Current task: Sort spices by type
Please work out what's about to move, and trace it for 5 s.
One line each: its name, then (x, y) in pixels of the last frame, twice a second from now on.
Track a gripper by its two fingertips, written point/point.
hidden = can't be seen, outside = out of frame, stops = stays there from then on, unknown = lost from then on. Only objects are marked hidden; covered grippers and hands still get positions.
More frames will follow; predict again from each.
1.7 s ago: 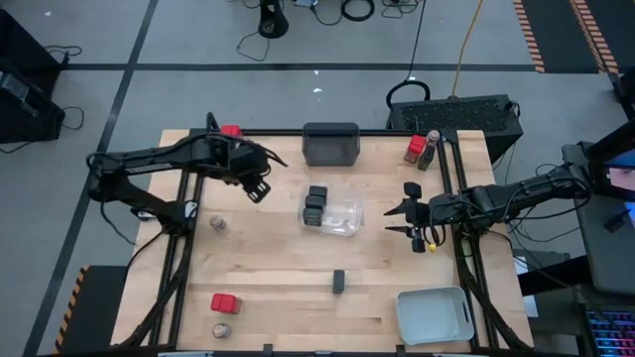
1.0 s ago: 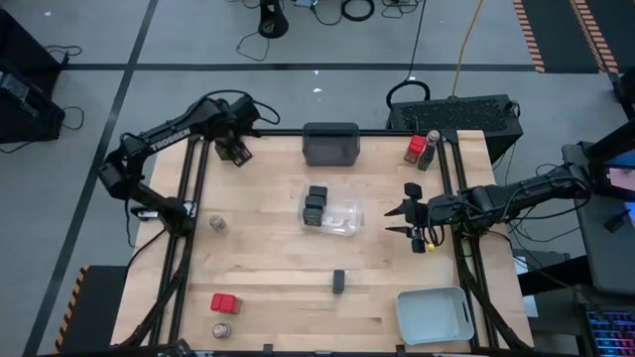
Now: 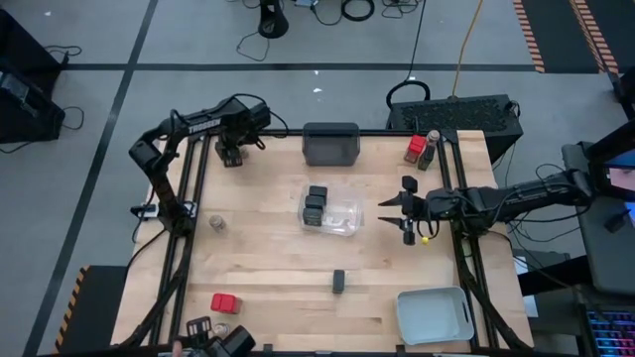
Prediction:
black-lidded spice jar with green label: hidden hidden hidden hidden hidden hidden hidden hidden (310, 176) (332, 193) (342, 200)
robot's left gripper: (223, 141)/(224, 152) (222, 141)/(224, 152) (221, 143)/(223, 154) (223, 149)/(225, 160) (217, 154)/(218, 164) (217, 155)/(218, 163) (221, 157)/(223, 164) (245, 157)/(247, 165) (302, 169)/(302, 178) (336, 183)/(334, 192) (337, 192)/(334, 200)

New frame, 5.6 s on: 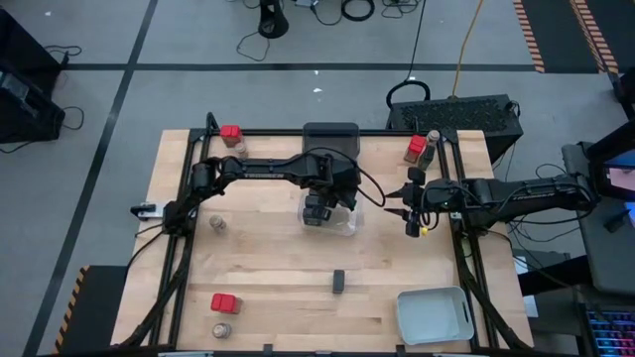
robot's left gripper: (339, 190)/(336, 198) (338, 186)/(335, 194) (339, 184)/(335, 195) (348, 185)/(344, 197) (330, 187)/(328, 200) (318, 217)/(314, 231) (316, 222)/(315, 237) (338, 239)/(331, 250) (343, 261)/(332, 268) (345, 275)/(333, 279) (346, 278)/(333, 280)
robot's right gripper: (384, 208)/(385, 198) (384, 208)/(385, 198) (384, 208)/(385, 198) (384, 208)/(385, 198) (384, 209)/(386, 198) (385, 209)/(386, 199) (391, 224)/(391, 214) stops

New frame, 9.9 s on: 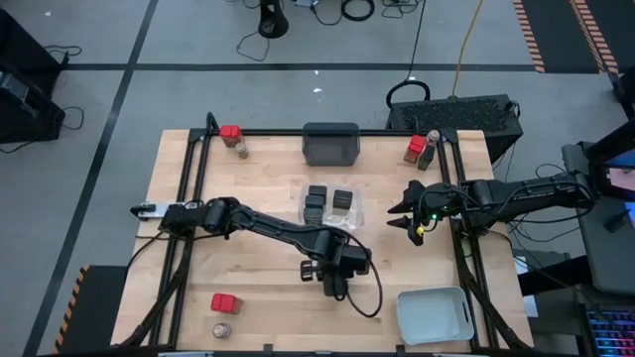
black-lidded spice jar: hidden (345, 254) (343, 213) (343, 209) stops
robot's left gripper: (344, 276)/(335, 277) (348, 247)/(339, 253) (345, 201)/(340, 210) (346, 198)/(343, 207) stops

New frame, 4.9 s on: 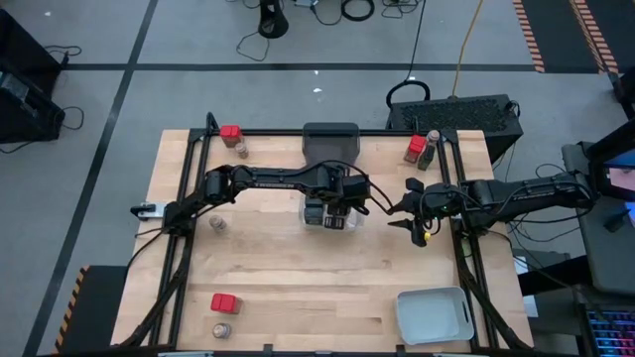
robot's left gripper: (344, 196)/(343, 205) (344, 196)/(343, 205) (344, 194)/(343, 206) (346, 193)/(345, 205) (341, 187)/(339, 199) (323, 179)/(322, 191) (322, 187)/(322, 201) (321, 178)/(321, 192) stops
robot's right gripper: (388, 223)/(387, 213) (388, 223)/(387, 213) (388, 223)/(387, 213) (388, 223)/(387, 213) (387, 222)/(387, 212) (386, 200)/(388, 191) (400, 154)/(408, 148) (421, 145)/(430, 142) (423, 148)/(433, 146) (423, 154)/(433, 152) (427, 155)/(437, 155)

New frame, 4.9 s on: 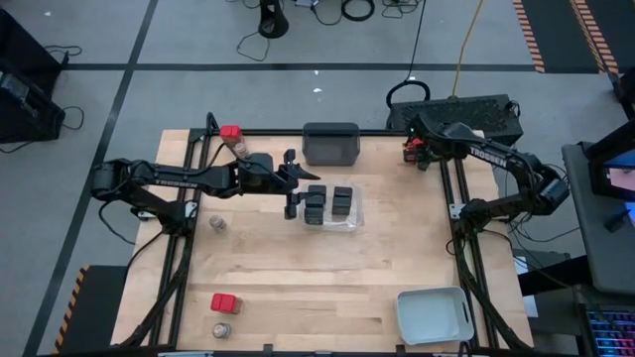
robot's left gripper: (321, 179)/(321, 192) (321, 179)/(321, 192) (321, 179)/(321, 193) (321, 179)/(321, 193) (321, 179)/(321, 193) (321, 179)/(321, 193) (321, 180)/(321, 193) (321, 180)/(321, 193) (319, 180)/(320, 194) (307, 175)/(309, 187) (307, 174)/(309, 187)
robot's right gripper: (424, 155)/(434, 154) (427, 159)/(437, 158) (424, 162)/(434, 162) (421, 160)/(430, 160) (422, 167)/(428, 167) (413, 192)/(418, 191) (386, 222)/(390, 219) (377, 259)/(379, 255) (368, 265)/(369, 259) (354, 262)/(354, 256) (354, 262)/(353, 254)

